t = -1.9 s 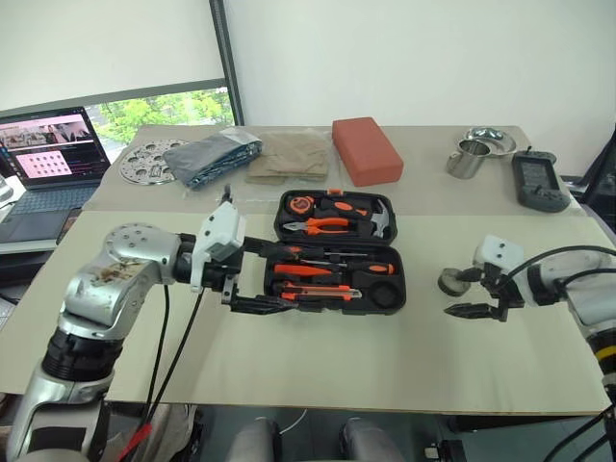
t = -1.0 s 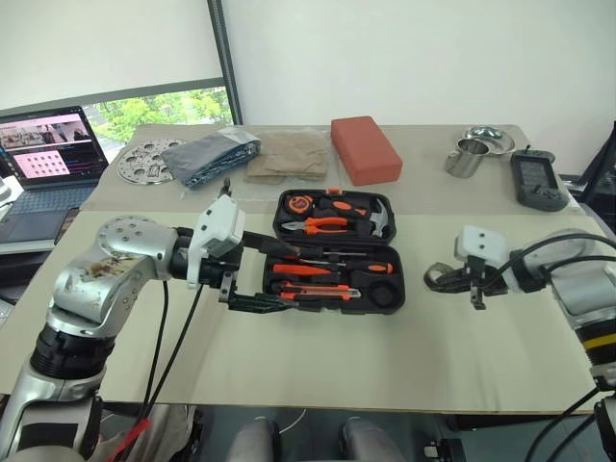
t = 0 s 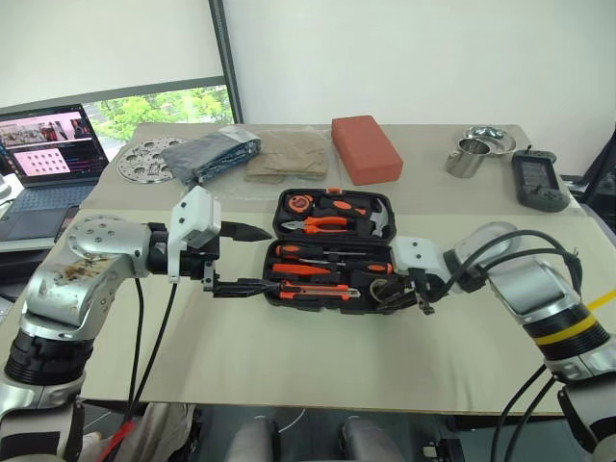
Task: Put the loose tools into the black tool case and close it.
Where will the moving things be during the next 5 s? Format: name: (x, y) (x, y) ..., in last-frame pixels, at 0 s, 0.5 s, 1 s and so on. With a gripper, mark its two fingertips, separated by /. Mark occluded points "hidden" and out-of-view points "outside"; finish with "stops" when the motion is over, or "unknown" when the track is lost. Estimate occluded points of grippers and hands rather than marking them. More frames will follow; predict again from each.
roll of black tape: (383, 291) (384, 292) (384, 294) (382, 292) (379, 292) (376, 298) (378, 305) (378, 307) (377, 309) (380, 301) (375, 301)
black tool case with orange latch: (335, 253) (335, 253) (334, 253) (332, 251) (329, 250) (325, 255) (324, 263) (323, 265) (323, 267) (325, 254) (323, 246)
left gripper: (272, 236)/(280, 286) (252, 217)/(270, 249) (238, 201)/(259, 215) (266, 203)/(272, 207) (276, 210)/(282, 215) (276, 213)/(281, 218) (268, 221)/(272, 226) (267, 225)/(270, 230) (260, 228)/(262, 233) (255, 224)/(258, 229) (255, 217)/(256, 223)
right gripper: (378, 294)/(376, 308) (384, 244)/(371, 268) (402, 217)/(382, 234) (387, 213)/(383, 219) (387, 219)/(382, 225) (385, 223)/(381, 228) (382, 226)/(378, 231) (381, 227)/(377, 233) (380, 229)/(377, 235) (384, 218)/(381, 224) (389, 220)/(386, 227)

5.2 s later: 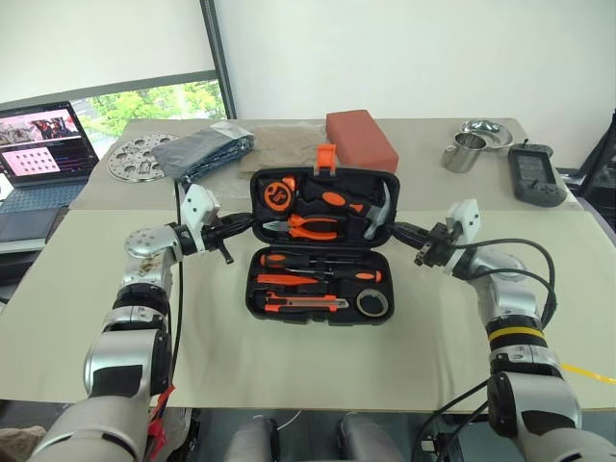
black tool case with orange latch: (322, 244) (321, 256) (319, 283) (320, 284) (318, 273) (317, 251) stops
left gripper: (255, 215)/(256, 221) (249, 226)/(251, 234) (214, 242)/(221, 283) (230, 216)/(246, 253) (291, 210)/(297, 249) (301, 247)/(302, 282) (310, 228)/(314, 261) (313, 235)/(316, 268) stops
right gripper: (392, 222)/(388, 229) (395, 236)/(390, 243) (424, 254)/(406, 292) (420, 294)/(406, 328) (386, 307)/(380, 331) (372, 269)/(367, 275) (361, 281)/(348, 290) (326, 286)/(323, 289) (322, 283)/(319, 286) (324, 280)/(321, 282) (326, 278)/(323, 281)

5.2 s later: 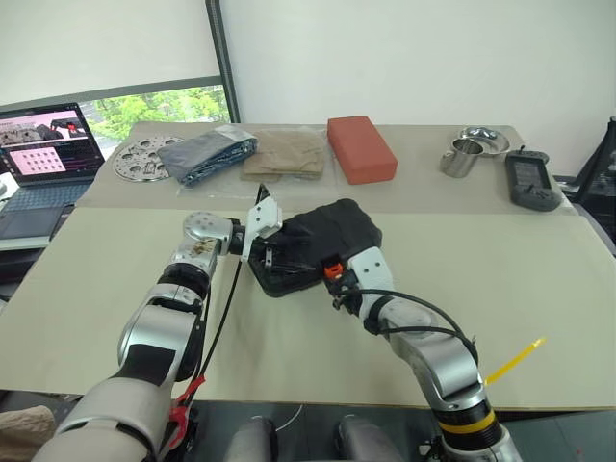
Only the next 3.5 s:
right gripper: (326, 277)/(323, 280) (328, 282)/(324, 285) (338, 280)/(334, 283) (339, 273)/(336, 276) (335, 270)/(332, 274) (330, 272)/(327, 275) (326, 274)/(322, 279) (325, 274)/(321, 279)

